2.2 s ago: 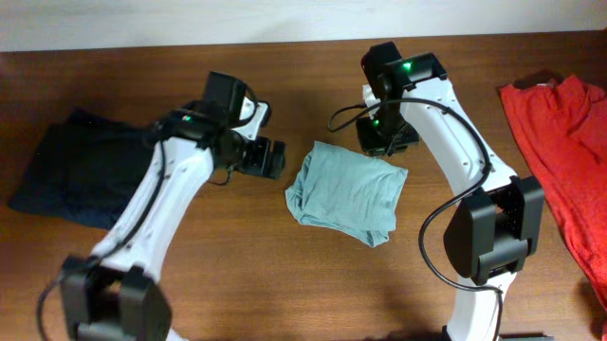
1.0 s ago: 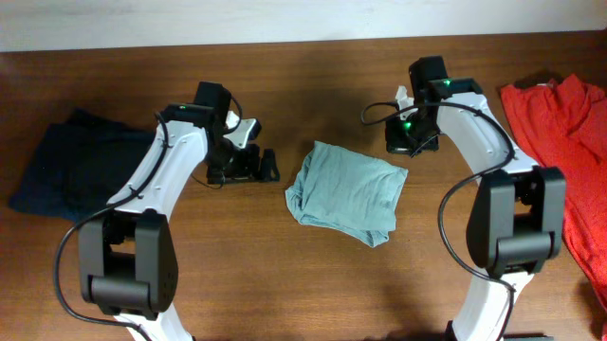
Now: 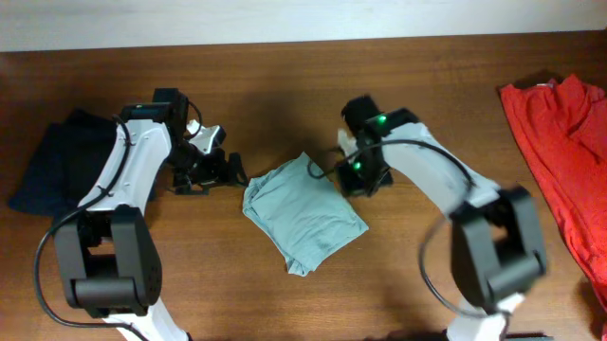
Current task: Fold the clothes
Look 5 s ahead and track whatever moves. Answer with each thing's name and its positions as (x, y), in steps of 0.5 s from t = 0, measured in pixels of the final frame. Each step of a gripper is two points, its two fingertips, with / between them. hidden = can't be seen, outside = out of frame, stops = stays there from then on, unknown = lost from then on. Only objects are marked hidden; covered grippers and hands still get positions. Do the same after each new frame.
folded light teal garment: (303, 212) (318, 204) (332, 195) (344, 190) (346, 192) (346, 192) (346, 192) (346, 192) (348, 192) (341, 184) (318, 164)
robot's left gripper: (209, 190)/(246, 183) (199, 162)/(236, 160) (186, 147)/(231, 149) (195, 151)/(238, 151) (244, 165)/(281, 163) (269, 171)/(301, 176) (291, 187)/(321, 185) (315, 193)/(343, 185) (325, 198)/(344, 193) (329, 198)/(330, 198) (305, 151)/(306, 151)
robot's right gripper: (349, 195)/(349, 195) (308, 177)/(308, 177) (329, 172)/(329, 172) (359, 169)/(368, 169) (368, 176)/(387, 178) (370, 194)/(370, 194) (369, 196)/(370, 197) (369, 197)/(369, 197) (369, 197)/(370, 197) (372, 202)/(372, 202) (391, 174)/(396, 174)

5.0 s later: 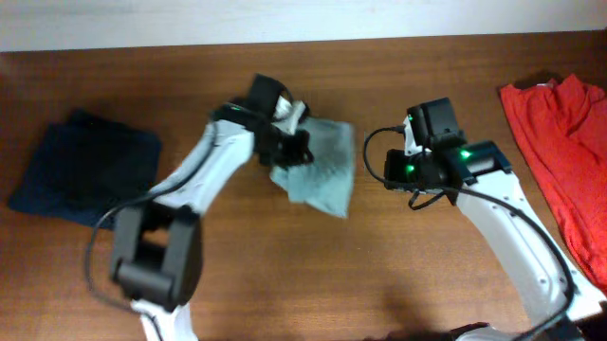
folded light teal garment: (318, 164) (217, 109) (99, 140) (102, 155) (104, 167) (102, 170) (101, 173) stops
robot's left gripper: (305, 151)/(306, 151) (196, 99)/(198, 99) (79, 123)/(80, 122) (82, 144)/(83, 143) (81, 188)/(92, 173) (10, 177)/(19, 166) (86, 198)/(86, 198) (33, 181)/(40, 176) (62, 141)/(70, 138) (67, 167)/(75, 163) (32, 116)/(49, 109)
robot's right gripper: (391, 174)/(396, 174) (393, 174)/(397, 174) (393, 174)/(397, 175) (394, 176)/(398, 177) (394, 176)/(398, 176) (393, 174)/(398, 175) (394, 177)/(399, 178) (394, 178)/(399, 179) (394, 179)/(399, 180) (392, 182)/(397, 182) (387, 148)/(397, 147)

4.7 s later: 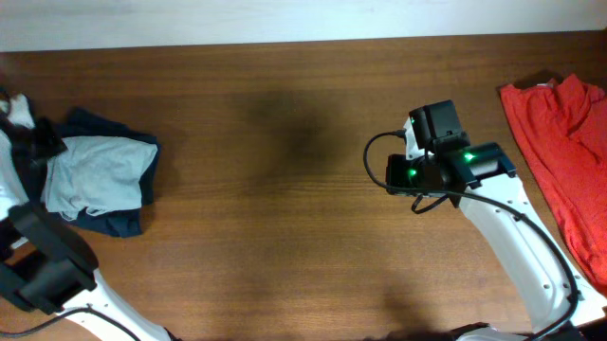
robot's left gripper: (45, 150)/(60, 142) (53, 100)/(85, 101) (91, 122)/(160, 147) stops
robot's right gripper: (391, 178)/(396, 179) (392, 125)/(421, 120) (398, 141)/(453, 130) (394, 149)/(446, 138) (424, 144)/(488, 124) (449, 198)/(513, 187) (422, 228)/(474, 221) (414, 237)/(462, 231) (411, 242)/(458, 235) stops

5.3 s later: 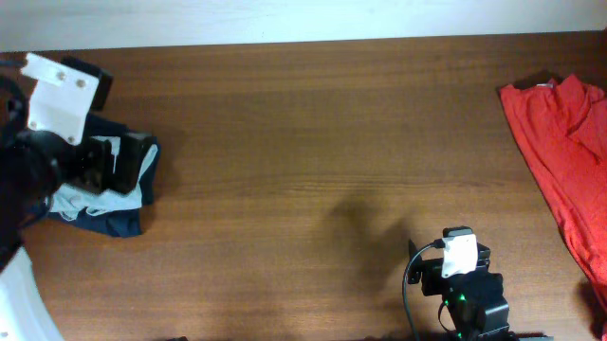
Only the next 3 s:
robot's left gripper: (87, 111)/(157, 137) (132, 142)/(193, 170) (159, 223)/(211, 242) (174, 226)/(223, 242) stops

